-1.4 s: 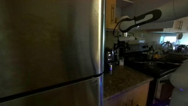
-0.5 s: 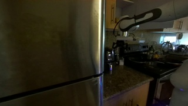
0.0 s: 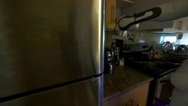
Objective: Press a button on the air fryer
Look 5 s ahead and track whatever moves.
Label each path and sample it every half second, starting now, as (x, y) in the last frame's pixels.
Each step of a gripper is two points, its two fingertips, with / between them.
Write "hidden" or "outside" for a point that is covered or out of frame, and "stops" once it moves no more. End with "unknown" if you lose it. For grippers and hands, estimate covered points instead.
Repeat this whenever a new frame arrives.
gripper: (122, 54)/(114, 52) (121, 50)/(113, 48) (128, 33)/(120, 29) (126, 52)/(118, 49) (125, 56)/(117, 52) (121, 66)/(116, 62) (118, 67)/(114, 62) (116, 64)/(116, 59) (115, 64)/(115, 59) (112, 61)/(114, 58) (109, 58)/(112, 57)

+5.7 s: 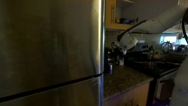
gripper: (107, 58)/(111, 59) (105, 62)/(109, 62) (108, 60)/(112, 60) (104, 56)/(109, 57) (105, 60)/(110, 61) (107, 64)/(112, 64) (107, 59)/(112, 59) (104, 57)/(109, 58) (104, 61)/(109, 61) stops

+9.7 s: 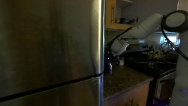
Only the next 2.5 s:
gripper: (103, 59)/(108, 60) (103, 59)/(108, 60) (103, 59)/(108, 60) (103, 59)/(108, 60) (104, 58)/(109, 58) (109, 60)/(115, 61)

